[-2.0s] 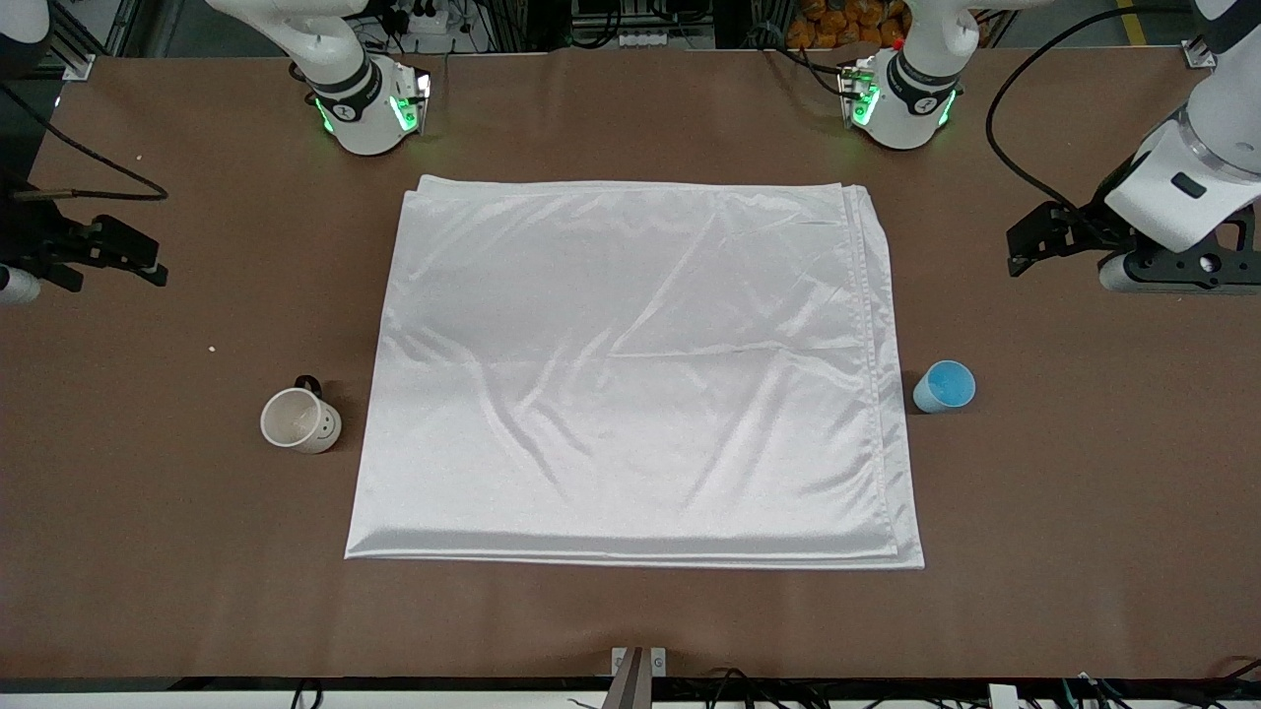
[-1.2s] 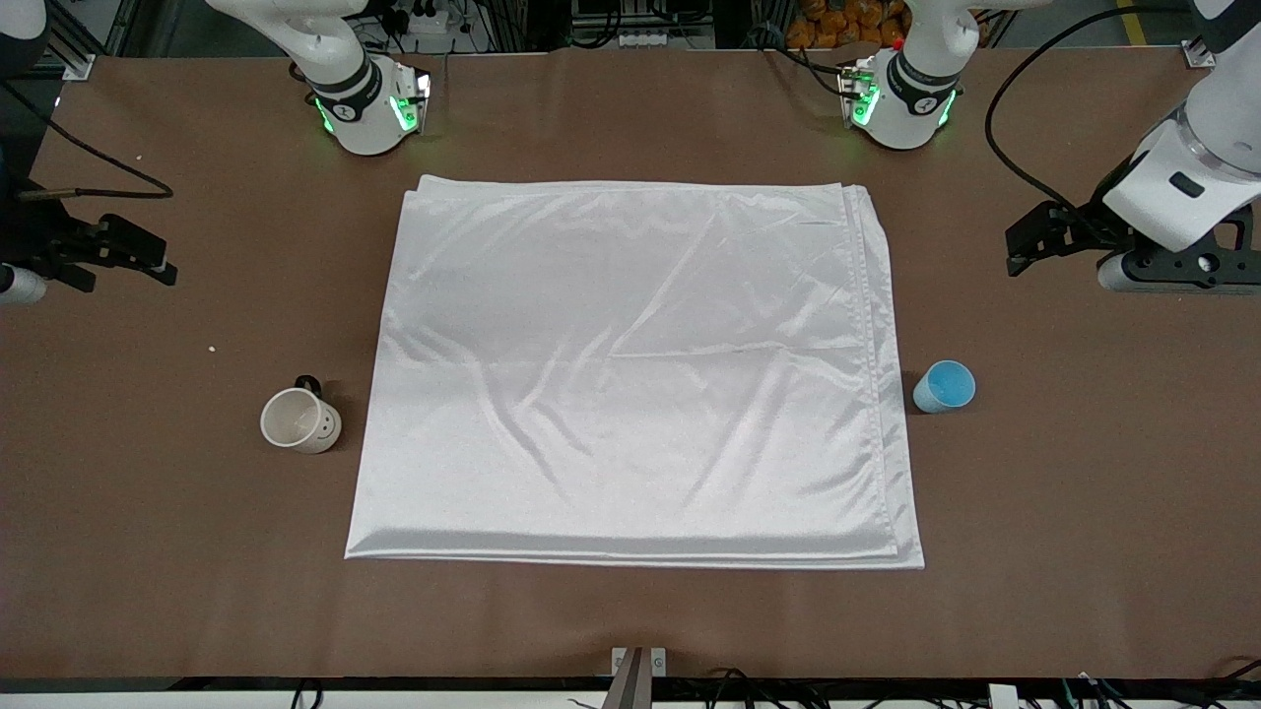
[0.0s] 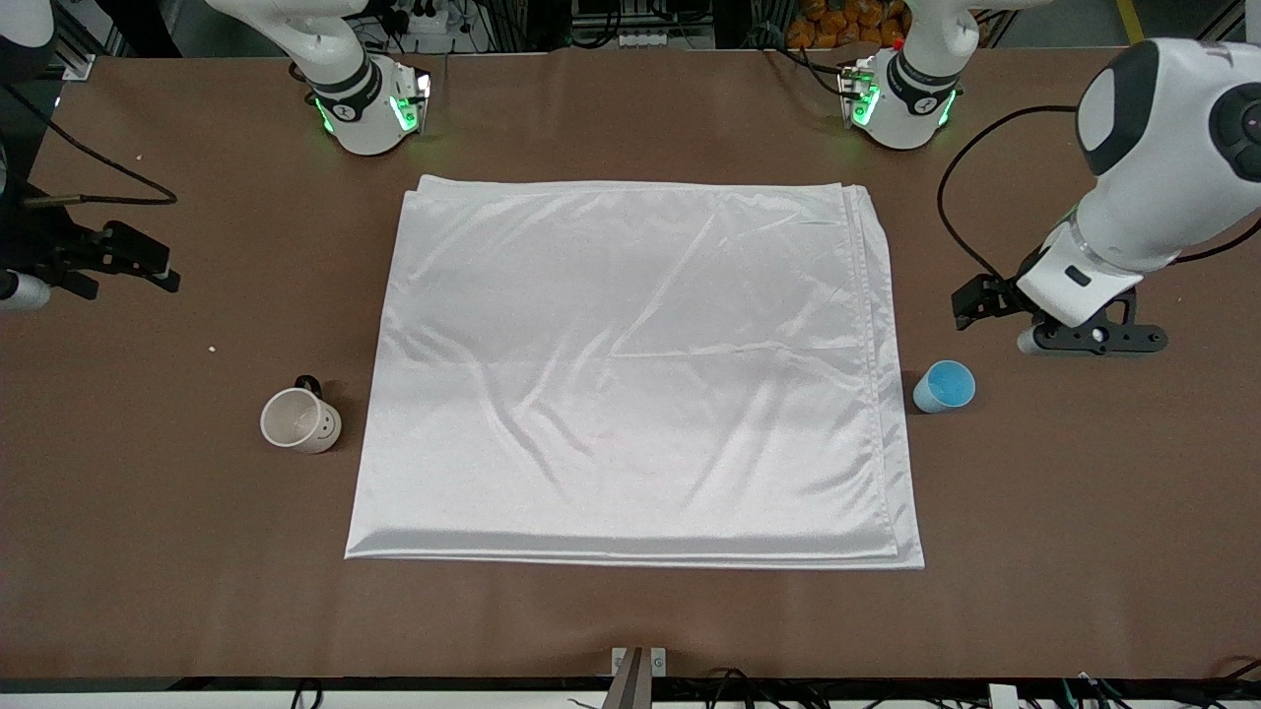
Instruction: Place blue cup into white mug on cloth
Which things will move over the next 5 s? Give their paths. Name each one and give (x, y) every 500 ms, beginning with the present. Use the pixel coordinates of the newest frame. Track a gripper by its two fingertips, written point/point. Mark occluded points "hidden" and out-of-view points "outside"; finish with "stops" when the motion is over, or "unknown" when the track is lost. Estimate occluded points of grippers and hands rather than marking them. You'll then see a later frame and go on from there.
robot's left gripper: (961, 326)/(1031, 327) (924, 358)/(985, 359) (897, 380)/(952, 381) (890, 388)/(943, 388) (890, 390)/(941, 390) (899, 392)/(928, 392) (915, 394)/(918, 394) (916, 394)/(918, 394) (917, 395)/(919, 395) (921, 399)/(923, 399) (931, 404)/(933, 404)
robot's right gripper: (99, 291)/(174, 285) (98, 292)/(173, 285) (113, 299)/(186, 292) (121, 303)/(193, 297) (131, 301)/(203, 294) (99, 303)/(177, 297) (84, 304)/(164, 298) (84, 304)/(164, 299) (81, 303)/(161, 298) (84, 296)/(161, 295) (124, 301)/(196, 300)

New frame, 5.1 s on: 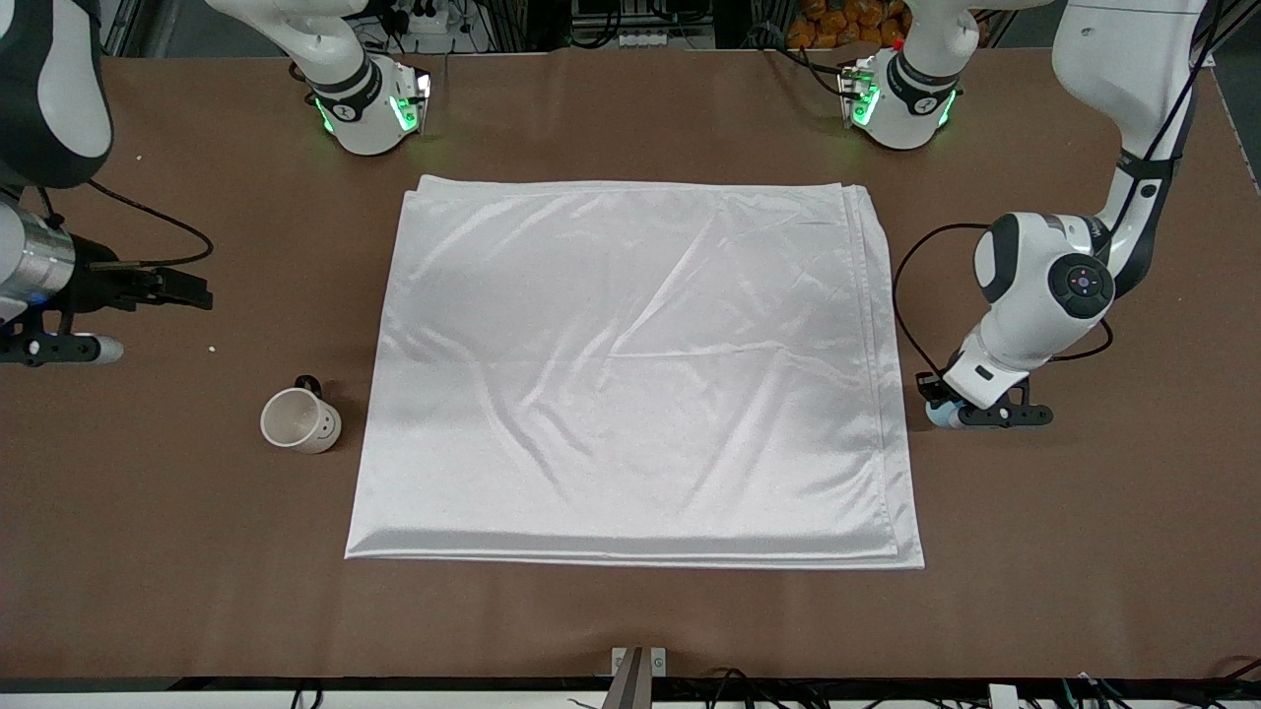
blue cup: (956, 402) (978, 389) (1001, 376) (1014, 337) (1014, 329) (1014, 329) (1019, 328) stops
white mug: (299, 418) (299, 418) (299, 418) (299, 418) (299, 424) (298, 432) (322, 438) (371, 437) (491, 408) (597, 379) (637, 359)
robot's left gripper: (935, 405)/(937, 405) (961, 402)/(963, 402) (979, 372)/(982, 372) (993, 327)/(996, 327) (989, 322)/(993, 322) (991, 322)/(994, 323) (998, 322)/(1001, 322) stops
robot's right gripper: (138, 302)/(207, 301) (216, 334)/(276, 332) (254, 354)/(309, 352) (269, 376)/(317, 375) (280, 394)/(318, 393) (295, 399)/(305, 398) (294, 403)/(305, 402) (370, 400)/(382, 398) (535, 350)/(547, 350) (599, 341)/(610, 341) (634, 319)/(644, 319)

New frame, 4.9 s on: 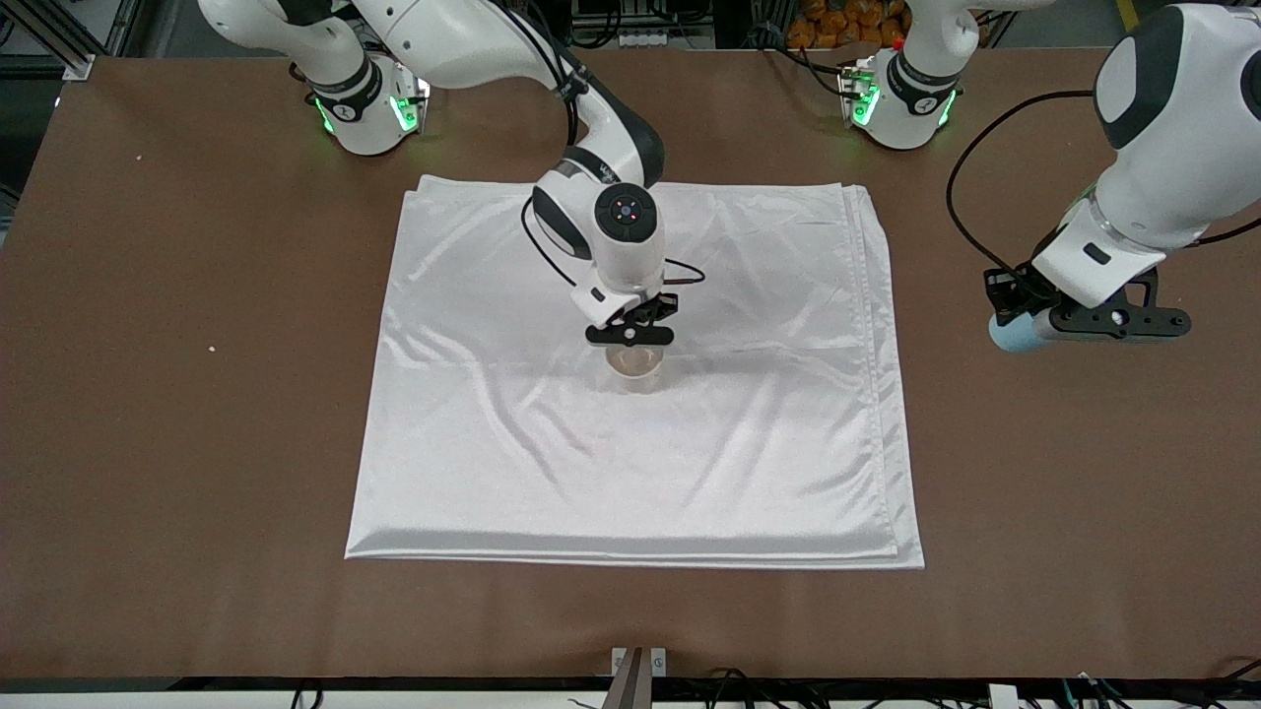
blue cup: (1025, 327) (1025, 327) (996, 323) (967, 319) (897, 315) (799, 310) (713, 309) (679, 321) (662, 334) (655, 342) (652, 346)
robot's left gripper: (1001, 320)/(1004, 321) (1001, 320)/(1004, 320) (1000, 320)/(1003, 320) (962, 315)/(965, 315) (858, 301)/(861, 302) (751, 302)/(753, 302) (681, 307)/(683, 307) (655, 324)/(658, 323) (636, 342)/(639, 341) (630, 346)/(633, 346) (631, 350)/(633, 350)
robot's right gripper: (629, 322)/(640, 322) (640, 320)/(652, 320) (624, 316)/(674, 318) (575, 292)/(636, 298) (452, 268)/(522, 278) (242, 260)/(319, 265) (181, 279)/(257, 284) (162, 289)/(236, 297) (146, 289)/(219, 300) (140, 292)/(216, 299) (138, 298)/(214, 305)

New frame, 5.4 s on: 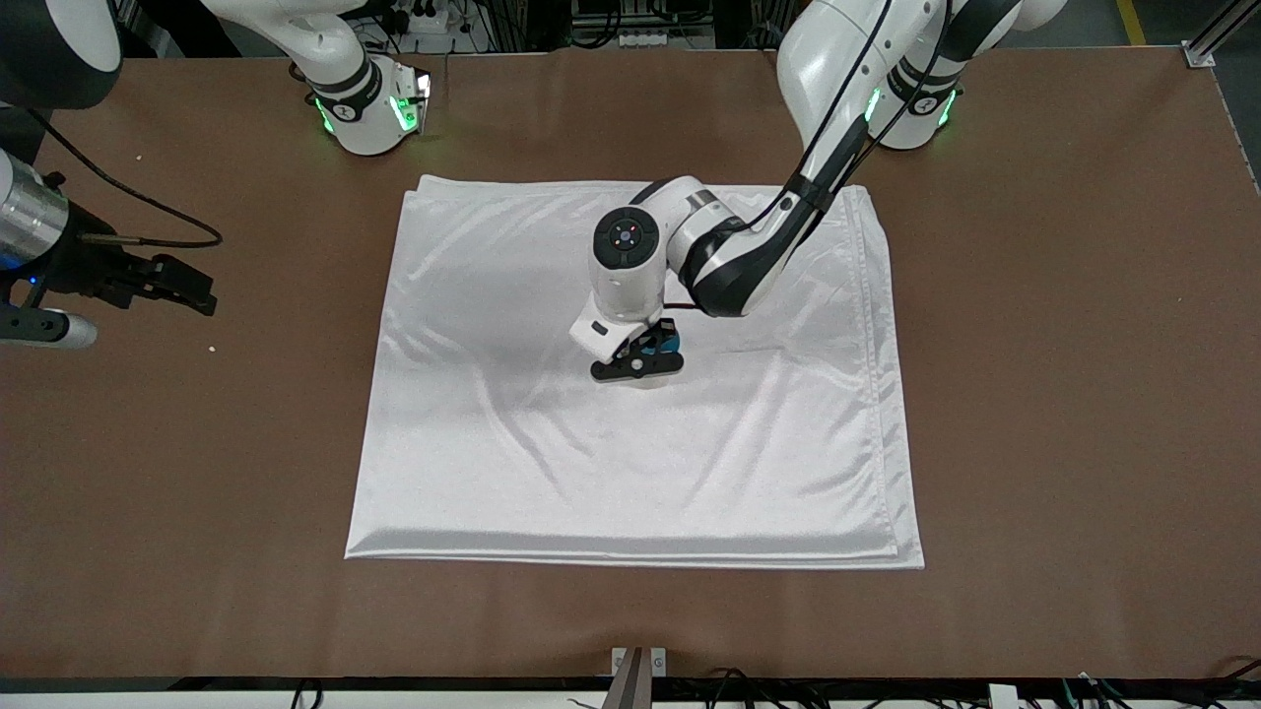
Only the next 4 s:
robot's left gripper: (630, 351)/(633, 351) (626, 351)/(635, 350) (614, 354)/(638, 351) (648, 342)/(709, 332) (752, 303)/(821, 295) (859, 269)/(933, 267) (930, 272)/(1010, 270) (969, 281)/(1051, 280) (964, 278)/(1046, 280)
robot's right gripper: (132, 300)/(209, 307) (117, 312)/(194, 320) (104, 320)/(181, 328) (113, 307)/(189, 313) (122, 304)/(198, 309) (121, 303)/(197, 308) stops

